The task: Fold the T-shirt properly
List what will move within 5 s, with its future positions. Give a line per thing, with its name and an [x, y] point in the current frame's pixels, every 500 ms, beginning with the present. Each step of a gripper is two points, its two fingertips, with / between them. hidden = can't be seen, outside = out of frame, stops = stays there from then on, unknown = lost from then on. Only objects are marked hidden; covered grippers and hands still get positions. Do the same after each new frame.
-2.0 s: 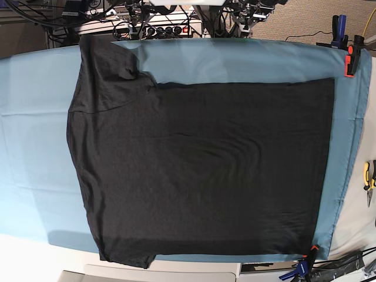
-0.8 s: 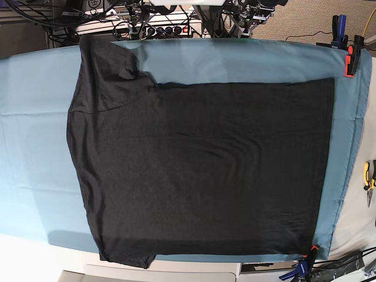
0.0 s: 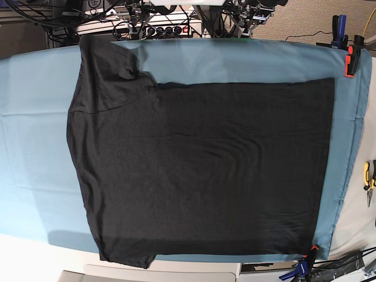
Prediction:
robot's left gripper: [239, 13]/[238, 13] [246, 1]/[246, 1] outside outside [267, 12]/[267, 12] [269, 53]/[269, 52] [299, 88]/[299, 88] [306, 91]/[305, 91] [343, 109]/[343, 109] [319, 79]/[319, 79] [309, 60]/[309, 60]
robot's right gripper: [148, 10]/[147, 10] outside outside outside [93, 17]/[92, 18] [71, 72]/[69, 72] [55, 87]/[53, 87] [49, 88]/[48, 87] [31, 96]/[30, 95] [37, 81]/[36, 81] [61, 55]/[61, 54]

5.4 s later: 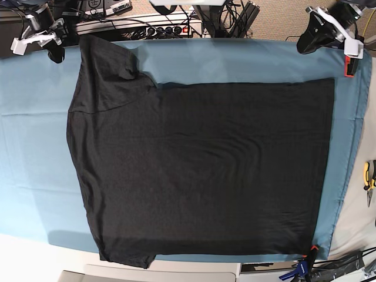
robot's left gripper: [305, 52]/[304, 52] [314, 61]/[302, 58] [315, 61]/[303, 58] [316, 64]/[303, 60] [326, 82]/[314, 83] [325, 94]/[318, 99] [332, 96]/[325, 100] [344, 94]/[334, 96] [341, 91]/[330, 92] [349, 95]/[339, 99] [347, 94]/[338, 98]
robot's right gripper: [66, 59]/[66, 59] [83, 75]/[78, 72] [81, 68]/[75, 63] [98, 71]/[91, 67] [91, 65]/[90, 65] stops

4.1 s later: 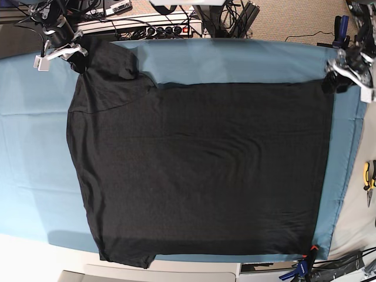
black T-shirt: [193, 163] [193, 163] [193, 163] [193, 163] [193, 163] [193, 163] [193, 163] [193, 163] [193, 163] [193, 163] [193, 155]
robot's left gripper: [341, 93]/[330, 95] [351, 95]/[342, 98] [346, 95]/[337, 98] [344, 94]/[335, 97] [315, 95]/[306, 97] [319, 95]/[311, 96] [338, 90]/[330, 92] [328, 90]/[320, 92] [324, 90]/[323, 90] [327, 87]/[326, 87] [328, 69]/[327, 69]
robot's right gripper: [89, 66]/[88, 66] [89, 66]/[88, 66] [89, 66]/[88, 65] [89, 66]/[88, 65] [89, 66]/[88, 65] [89, 66]/[88, 65] [89, 66]/[88, 65] [89, 66]/[88, 65] [89, 66]/[88, 65] [92, 69]/[91, 69] [70, 60]/[69, 60]

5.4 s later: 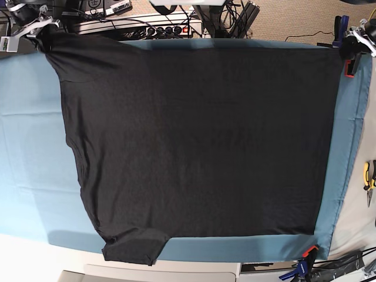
black T-shirt: [194, 142] [194, 129] [194, 119] [195, 114] [195, 118] [195, 135] [195, 146] stops
robot's left gripper: [348, 59]/[347, 59] [343, 37]/[342, 37] [342, 24]/[341, 24] [345, 27]/[344, 27] [347, 44]/[346, 44] [361, 84]/[360, 83] [363, 87]/[362, 86] [341, 91]/[340, 90] [327, 102]/[326, 102] [337, 109]/[335, 109] [339, 116]/[338, 115]
robot's right gripper: [52, 46]/[51, 46] [59, 29]/[58, 29] [62, 7]/[61, 7] outside [66, 18]/[65, 18] [54, 76]/[53, 76] [71, 105]/[70, 105] [74, 103]/[73, 103] [74, 112]/[73, 112] [75, 112]/[74, 112] [74, 119]/[73, 119]

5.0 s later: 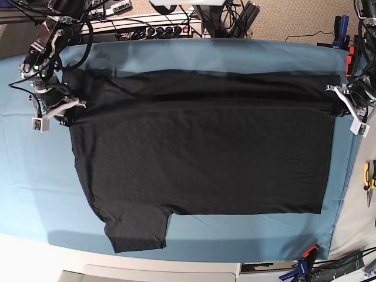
robot's left gripper: [339, 116]/[338, 115] [340, 117]/[339, 117] [345, 120]/[336, 118] [342, 115]/[334, 112] [352, 111]/[344, 108] [341, 72]/[334, 71] [339, 78]/[332, 76] stops
robot's right gripper: [74, 119]/[73, 119] [73, 120]/[72, 120] [71, 135]/[65, 134] [77, 129]/[71, 128] [63, 95]/[55, 97] [47, 55]/[41, 54] [44, 49]/[38, 47] [47, 54]/[43, 50] [56, 79]/[50, 73] [71, 83]/[67, 77] [85, 85]/[84, 85]

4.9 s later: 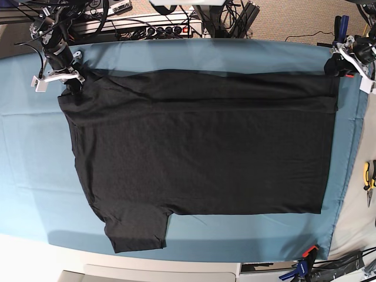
black T-shirt: [195, 147] [195, 147] [195, 147] [195, 147] [195, 147] [195, 147] [195, 147] [195, 147] [195, 144] [192, 132] [188, 122]
robot's left gripper: [338, 76]/[331, 75] [346, 88]/[339, 89] [343, 90]/[338, 92] [346, 82]/[339, 83] [351, 82]/[344, 82] [348, 79]/[340, 80] [338, 81]/[329, 80] [331, 90]/[330, 90] [332, 88]/[330, 88] [339, 69]/[337, 68] [338, 68]/[337, 68]
robot's right gripper: [85, 85]/[84, 85] [85, 85]/[84, 85] [85, 85]/[84, 84] [85, 85]/[84, 84] [85, 85]/[84, 84] [85, 85]/[84, 84] [85, 85]/[85, 84] [85, 85]/[85, 84] [86, 76]/[85, 76] [60, 62]/[59, 62] [54, 58]/[53, 57]

